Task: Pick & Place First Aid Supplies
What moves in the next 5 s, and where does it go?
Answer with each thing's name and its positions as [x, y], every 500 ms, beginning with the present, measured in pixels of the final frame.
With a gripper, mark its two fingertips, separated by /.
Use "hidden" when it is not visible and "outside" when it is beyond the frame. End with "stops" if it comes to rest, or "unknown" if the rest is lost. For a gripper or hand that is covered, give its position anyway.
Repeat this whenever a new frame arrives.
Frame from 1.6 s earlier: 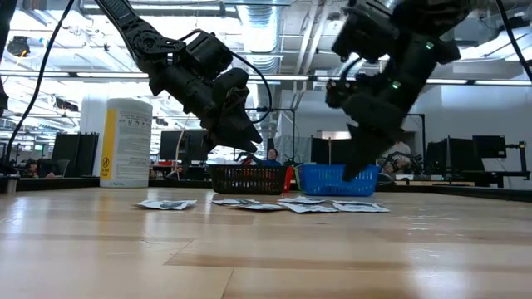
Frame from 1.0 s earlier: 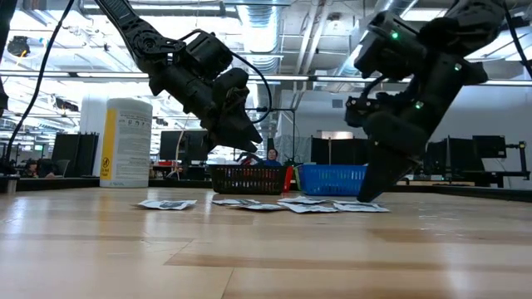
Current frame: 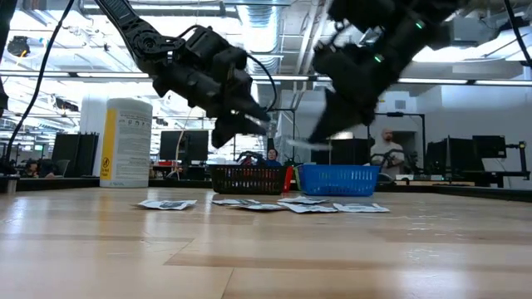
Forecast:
white first aid packet: [308, 145] [293, 126] [281, 110] [278, 105] [277, 106] [274, 123] hidden hidden hidden hidden hidden
robot's left gripper: [264, 133]/[267, 122] [273, 107]/[274, 91] [273, 108]/[274, 92] [273, 107]/[274, 92] [274, 102]/[274, 101] [269, 118]/[269, 117] [257, 134]/[259, 131] [252, 145]/[257, 137] [262, 140]/[265, 132] stops
robot's right gripper: [318, 149]/[318, 149] [289, 111]/[289, 111] [290, 110]/[290, 110] [285, 101]/[285, 101] [284, 101]/[284, 101] [285, 106]/[289, 108] [287, 110]/[296, 115] [309, 136]/[313, 139] [364, 172]/[359, 173] [377, 198]/[374, 198] [367, 235]/[366, 233]

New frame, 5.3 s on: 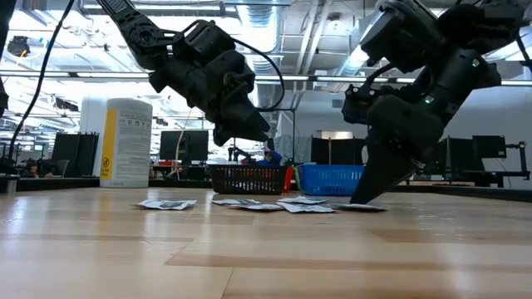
white first aid packet: [357, 207] [367, 209] [366, 209] [366, 209] [359, 207] [322, 157] [292, 102] [282, 86] [278, 82] [273, 77] [273, 78]
robot's left gripper: [265, 138]/[266, 130] [262, 142]/[265, 133] [262, 143]/[265, 133] [263, 143]/[266, 133] [259, 147]/[263, 137] [258, 148]/[262, 138] [265, 90]/[266, 78] [265, 90]/[268, 78] [272, 91]/[275, 78] [278, 88]/[280, 75] [279, 79]/[279, 78]
robot's right gripper: [371, 230]/[371, 230] [332, 136]/[332, 136] [337, 172]/[336, 174] [353, 223]/[348, 219] [358, 237]/[357, 237] [309, 161]/[309, 161] [287, 101]/[287, 101] [279, 86]/[279, 86] [277, 82]/[277, 82] [272, 74]/[272, 74] [267, 66]/[267, 66]

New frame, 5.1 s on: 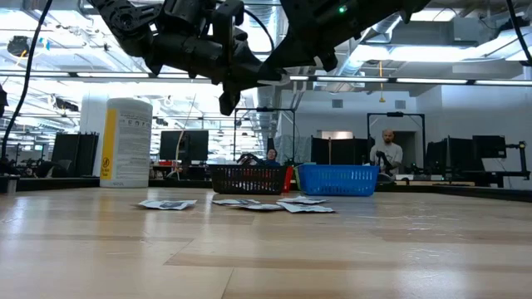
white first aid packet: [302, 200] [302, 200] [302, 200] [302, 200] [302, 200] [302, 200] [300, 200] [293, 189] [283, 162] [262, 123] [248, 104]
robot's left gripper: [279, 80]/[279, 79] [276, 88]/[276, 87] [253, 125]/[254, 124] [248, 145]/[250, 144] [236, 158]/[240, 156] [239, 137]/[241, 133] [225, 127]/[225, 122] [219, 135]/[220, 129] [222, 132]/[225, 125] [235, 105]/[237, 96] [237, 101]/[238, 92]
robot's right gripper: [267, 66]/[267, 66] [269, 74]/[276, 77] [280, 94]/[291, 100] [281, 95]/[292, 101] [285, 110]/[295, 114] [290, 191]/[298, 193] [303, 194]/[309, 192] [312, 234]/[316, 230] [305, 187]/[305, 187] [254, 114]/[255, 114] [246, 99]/[246, 99]

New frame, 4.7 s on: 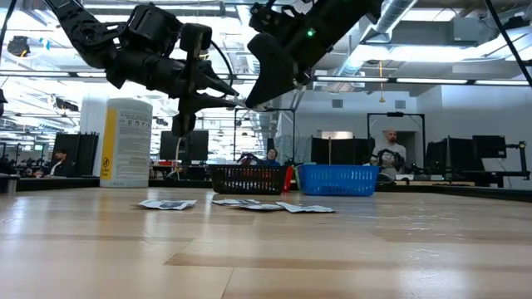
white first aid packet: [306, 208] [306, 208] [306, 208] [306, 208] [306, 208] [306, 208] [302, 207] [296, 205] [272, 165] [238, 103] [235, 100]
robot's left gripper: [235, 104]/[237, 96] [237, 100]/[239, 92] [239, 102]/[239, 101] [232, 119]/[232, 118] [235, 133]/[237, 130] [240, 123]/[240, 113] [223, 113]/[219, 100] [210, 124]/[206, 111] [216, 128]/[215, 114] [223, 116]/[222, 102] [224, 108]/[224, 107]
robot's right gripper: [250, 107]/[251, 107] [245, 97]/[245, 97] [242, 94]/[245, 94] [265, 116]/[272, 116] [268, 118]/[277, 119] [294, 151]/[297, 154] [307, 211]/[312, 209] [316, 233]/[316, 233] [283, 161]/[283, 161] [244, 98]/[244, 98] [239, 94]/[240, 95]

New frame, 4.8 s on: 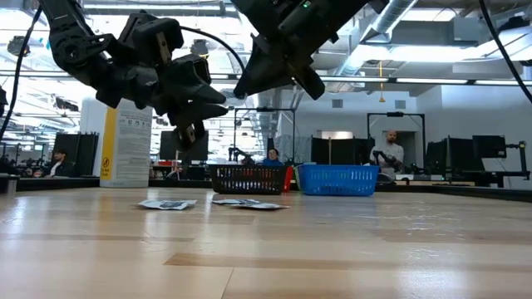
white first aid packet: [233, 98] [239, 103] [244, 109] [248, 112] hidden hidden hidden hidden hidden hidden hidden
white first aid packet: [260, 206] [260, 206] [260, 206] [260, 206] [260, 206] [260, 206] [261, 205] [256, 206] [232, 208] [239, 208] [243, 191]
robot's left gripper: [225, 112]/[223, 101] [228, 113]/[228, 112] [236, 124]/[236, 123] [245, 112]/[245, 110] [240, 120]/[242, 115] [228, 138]/[230, 131] [223, 134]/[222, 124] stops
robot's right gripper: [240, 94]/[240, 95] [236, 91]/[242, 96] [238, 96]/[257, 110] [245, 102]/[264, 115] [247, 104]/[267, 117] [249, 156]/[268, 165] [269, 244]/[284, 241] [280, 238]/[280, 238] [246, 202]/[249, 202] [247, 211]/[263, 209] [283, 239]/[290, 236]

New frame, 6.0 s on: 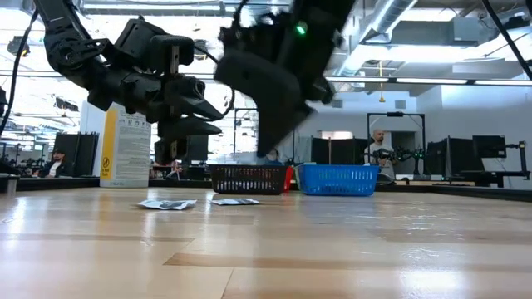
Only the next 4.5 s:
white first aid packet: [252, 158] [234, 143] [216, 128] hidden hidden hidden hidden hidden hidden hidden
robot's left gripper: [219, 131]/[220, 119] [216, 129]/[217, 116] [216, 124]/[216, 121] [220, 125]/[220, 124] [232, 121]/[232, 121] [234, 120]/[234, 119] [234, 121]/[237, 115] [223, 142]/[225, 135] [197, 169]/[198, 161] [191, 170]/[191, 162]
robot's right gripper: [270, 159]/[270, 159] [241, 125]/[241, 125] [236, 121]/[236, 121] [231, 120]/[237, 120] [228, 124]/[248, 124] [236, 133]/[254, 132] [245, 133]/[261, 132] [243, 134]/[258, 133] [217, 180]/[231, 178] [224, 226]/[233, 223]

